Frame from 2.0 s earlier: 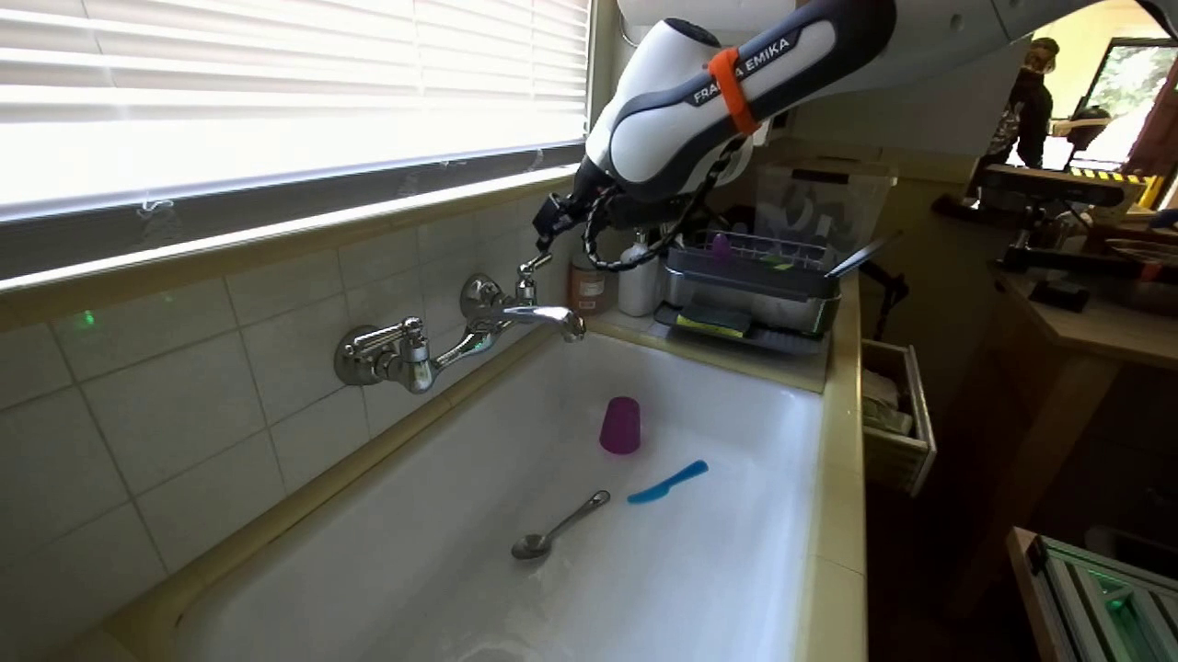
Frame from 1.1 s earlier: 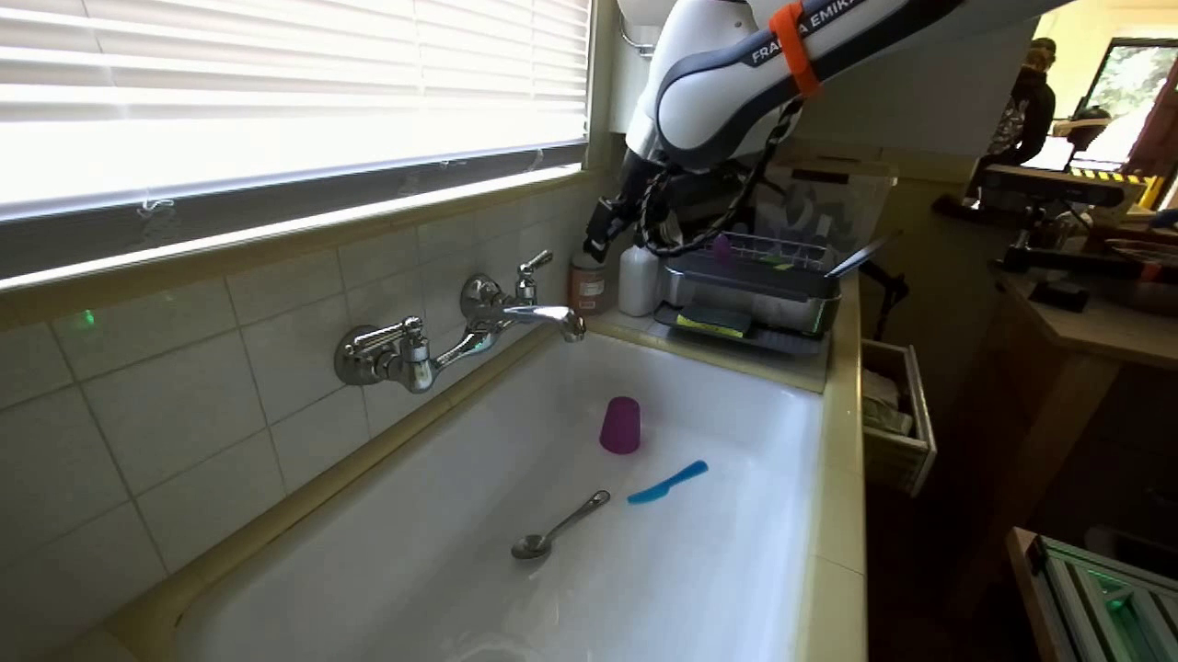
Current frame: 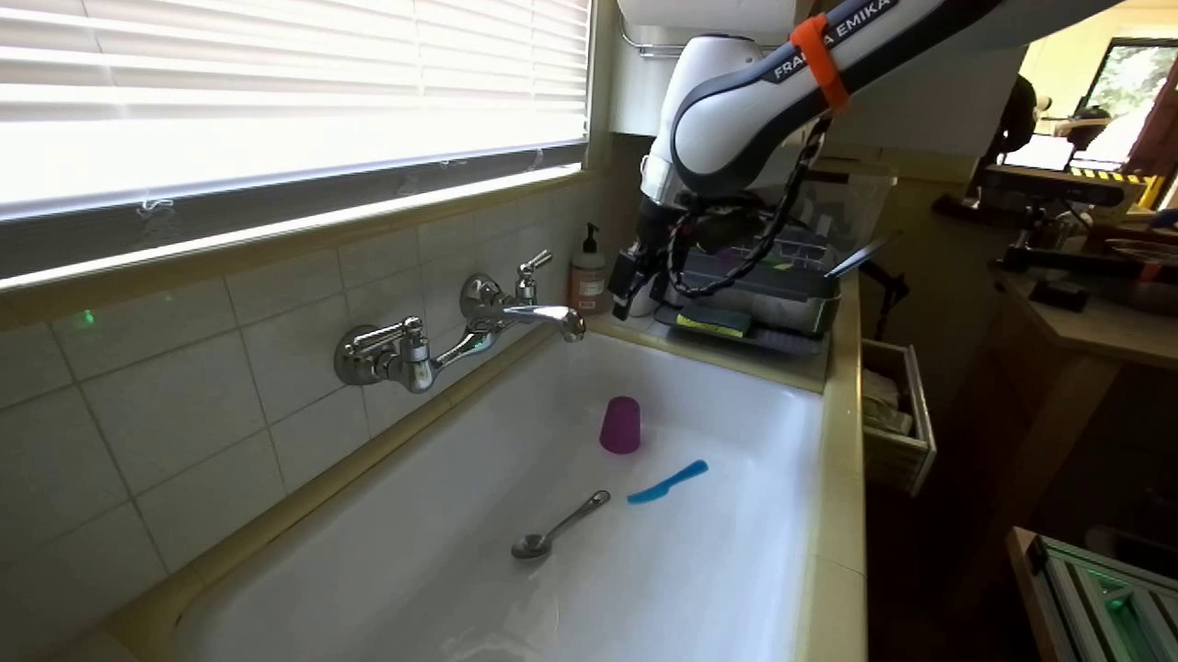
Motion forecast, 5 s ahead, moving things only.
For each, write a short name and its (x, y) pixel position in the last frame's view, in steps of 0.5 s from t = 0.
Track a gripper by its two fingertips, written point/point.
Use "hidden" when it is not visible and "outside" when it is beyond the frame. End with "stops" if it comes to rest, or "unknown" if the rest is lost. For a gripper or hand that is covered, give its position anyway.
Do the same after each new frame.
gripper: (654, 300)/(621, 318) (635, 338)/(604, 352) (627, 391)/(600, 398) (614, 433)/(590, 438) (611, 442)/(587, 447) (606, 482)/(586, 489) (584, 506)/(578, 508) (565, 511)/(564, 511) (557, 516)/(557, 516) (555, 519)/(555, 519) (565, 529)/(565, 529)

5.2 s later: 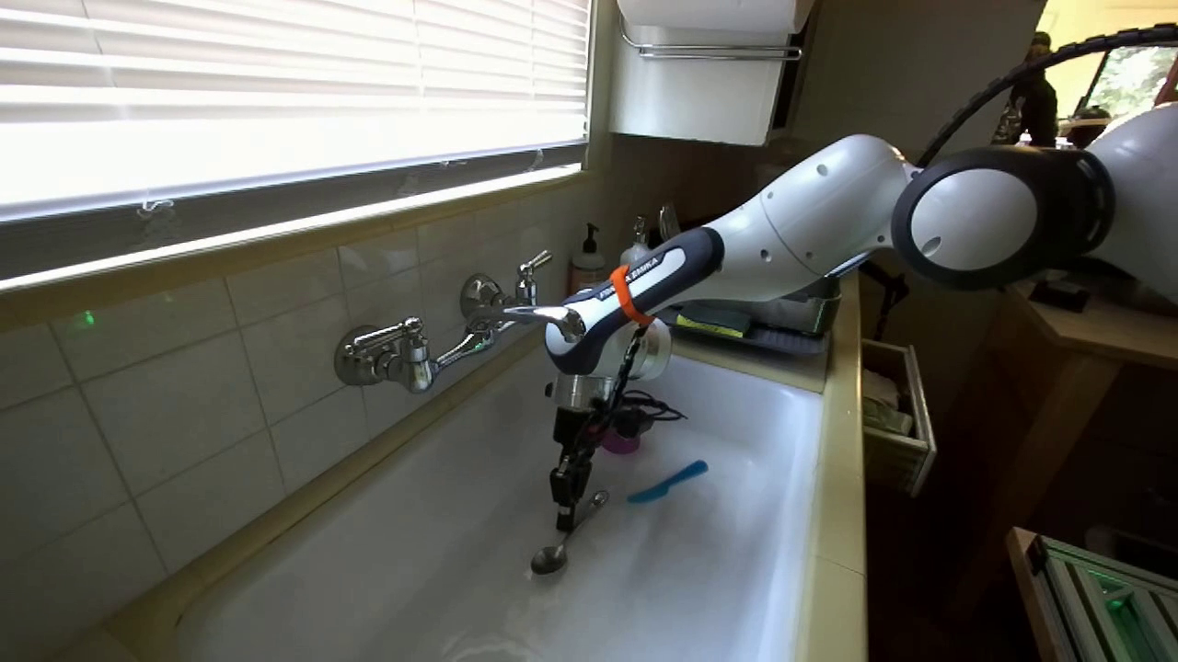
gripper: (567, 529)/(567, 529) (565, 521)/(565, 521) (565, 500)/(564, 500) (582, 476)/(581, 476) (599, 440)/(592, 443) (634, 384)/(604, 396) (665, 331)/(621, 340) (648, 279)/(603, 284) (618, 243)/(573, 247) (589, 234)/(546, 240) (559, 255)/(534, 262)

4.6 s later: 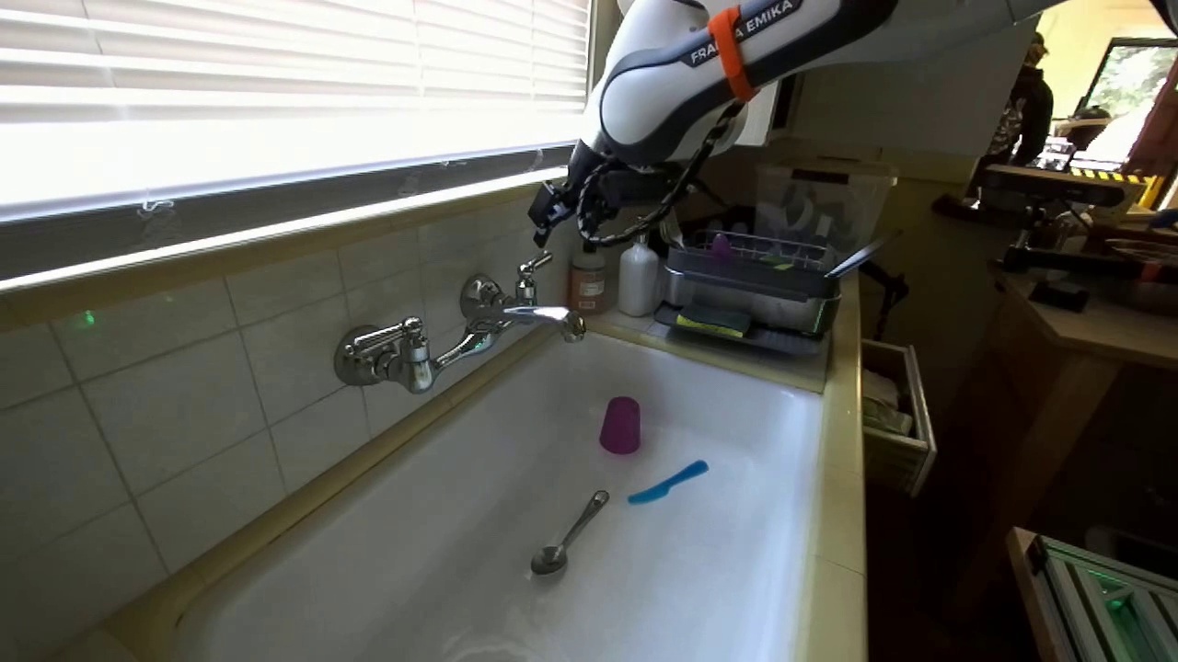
gripper: (584, 237)/(541, 244) (555, 257)/(535, 263) (540, 263)/(539, 264) (533, 263)/(532, 263) (523, 268)/(523, 268) (524, 268)/(524, 268) (530, 268)/(530, 269) (536, 270)/(536, 270) stops

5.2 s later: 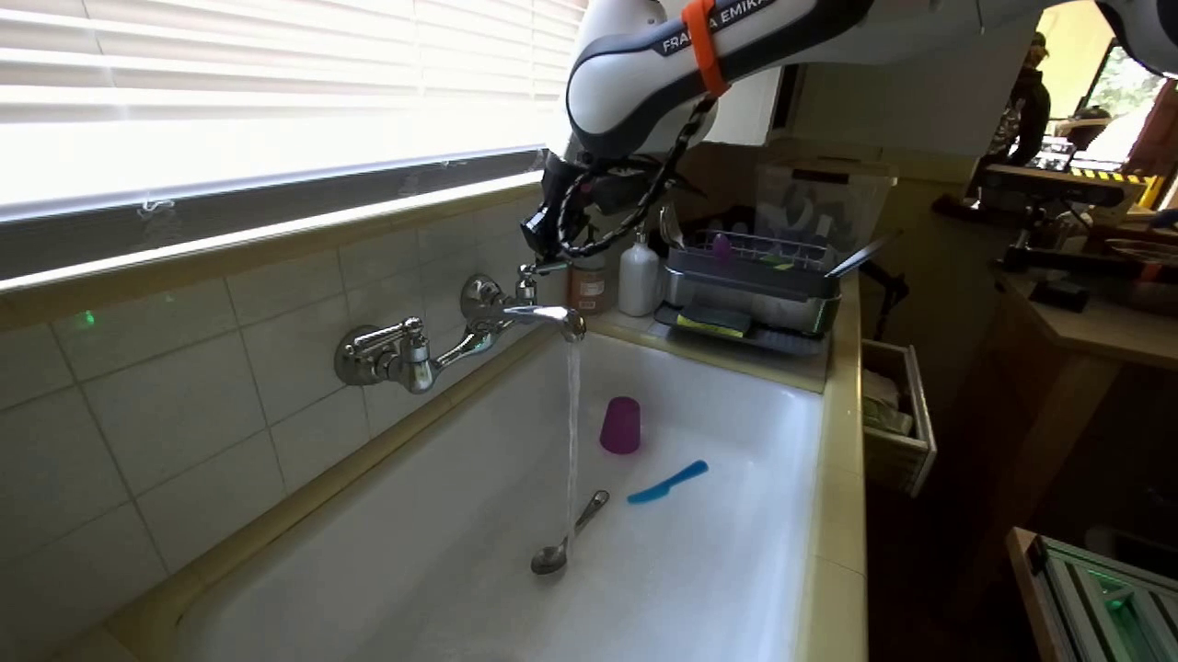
gripper: (542, 271)/(542, 271) (546, 270)/(546, 271) (558, 268)/(557, 268) (578, 266)/(577, 266) (597, 272)/(596, 272) (607, 290)/(607, 290) (593, 282)/(593, 282) (579, 271)/(579, 271) (575, 269)/(574, 269) (565, 264)/(564, 264) (556, 263)/(556, 263)

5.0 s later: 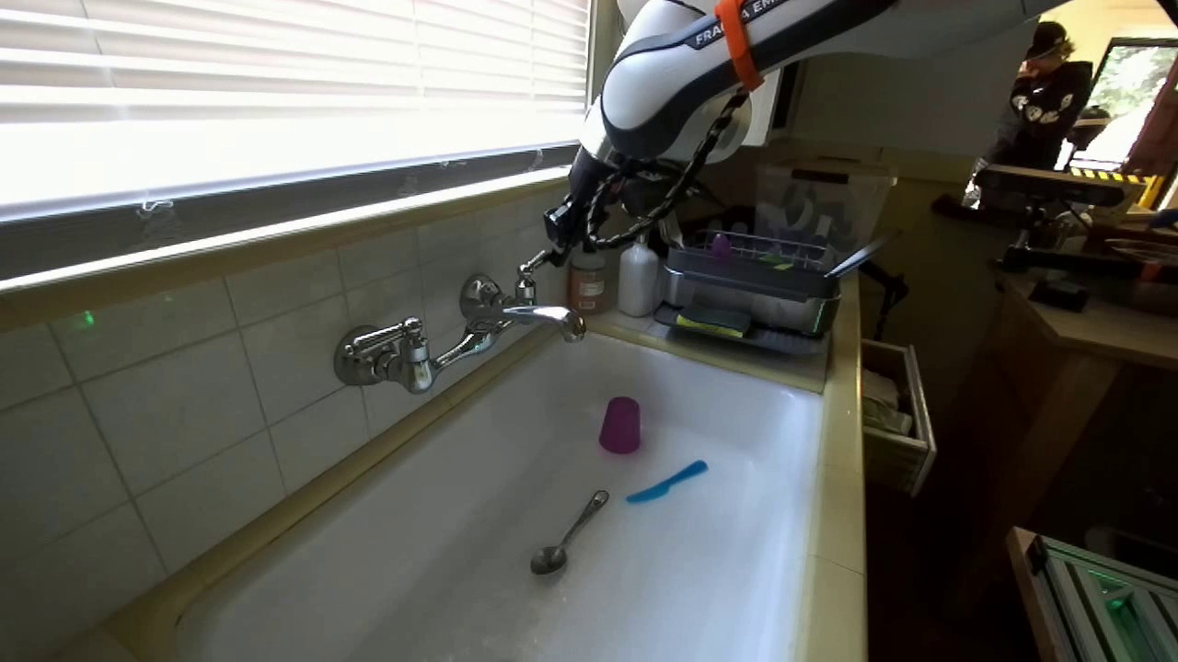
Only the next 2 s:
gripper: (556, 263)/(556, 263) (557, 263)/(556, 264) (587, 263)/(563, 268) (630, 277)/(591, 287) (672, 301)/(633, 316)

